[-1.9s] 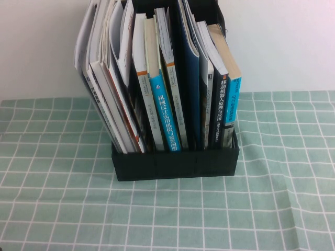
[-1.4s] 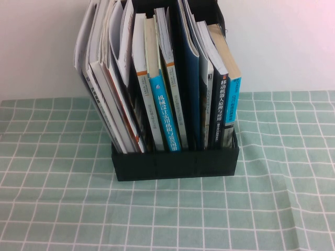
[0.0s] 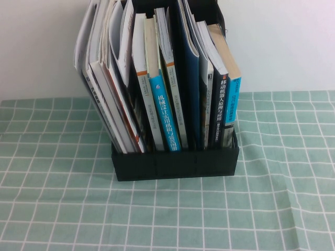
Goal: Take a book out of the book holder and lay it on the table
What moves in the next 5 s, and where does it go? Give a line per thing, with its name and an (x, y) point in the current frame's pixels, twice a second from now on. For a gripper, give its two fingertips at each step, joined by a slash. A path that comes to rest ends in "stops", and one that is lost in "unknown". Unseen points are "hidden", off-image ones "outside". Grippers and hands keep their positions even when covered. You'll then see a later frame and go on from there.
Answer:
robot's left gripper: outside (104, 10)/(104, 10) (264, 41)/(264, 41) (274, 41)/(274, 41) (251, 139)/(252, 139) (263, 81)/(263, 81) (242, 62)/(242, 62) (235, 67)/(235, 67) (241, 63)/(241, 63) (244, 61)/(244, 61) (247, 58)/(247, 58)
robot's right gripper: outside outside outside outside outside (333, 138)/(333, 138) outside (296, 141)/(296, 141) (283, 134)/(283, 134) (332, 194)/(332, 194) outside

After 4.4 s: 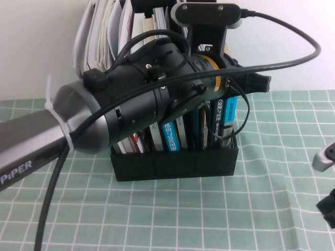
blue and grey book: (224, 97) (224, 97) (224, 97) (224, 97) (224, 97) (224, 97) (225, 96) (227, 95) (228, 94) (237, 73) (249, 46)
robot's left gripper: (243, 61)/(243, 61) (247, 58)/(247, 58) (247, 58)/(247, 58) (233, 69)/(234, 69) (234, 69)/(234, 69) (238, 66)/(238, 66) (238, 66)/(238, 66) (239, 66)/(239, 66) (234, 71)/(234, 71) (228, 49)/(229, 49) outside
robot's right gripper: (324, 209)/(324, 209) outside (298, 91)/(298, 91) (246, 119)/(259, 105) (231, 102)/(247, 91) (231, 100)/(248, 89) (230, 92)/(248, 81) (229, 98)/(241, 90) (225, 107)/(235, 101) (226, 103)/(234, 98) (257, 51)/(268, 47)

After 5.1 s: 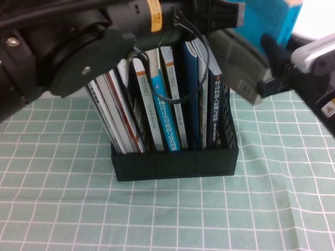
blue and grey book: (251, 41) (255, 77) (260, 113) (219, 141) (186, 166) (188, 174) (186, 172) (185, 176) (187, 188) (189, 209) (189, 227)
robot's right gripper: (270, 33)/(282, 28) outside (272, 115)/(279, 93) (194, 173)/(195, 158) (164, 158)/(163, 145) (165, 167)/(164, 154) (162, 168)/(161, 155) (159, 165)/(159, 153) (158, 197)/(156, 175) (151, 219)/(148, 196) (159, 151)/(160, 150)

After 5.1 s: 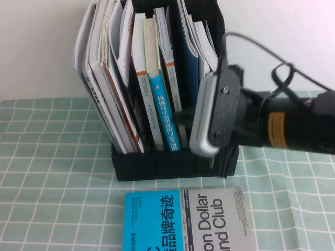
blue and grey book: (189, 231) (189, 231) (189, 231) (189, 230) (189, 229) (189, 221) stops
robot's left gripper: outside outside outside outside outside outside outside outside (22, 158)/(22, 158) (63, 191)/(63, 191) (65, 196)/(65, 196)
robot's right gripper: (175, 119)/(175, 119) (284, 74)/(284, 74) (228, 237)/(228, 237) outside outside outside outside (292, 95)/(292, 95) outside outside outside

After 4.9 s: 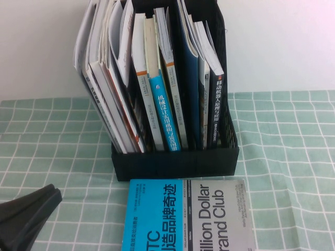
robot's left gripper: (65, 196)/(65, 196) (67, 199)/(67, 199) outside outside outside stops

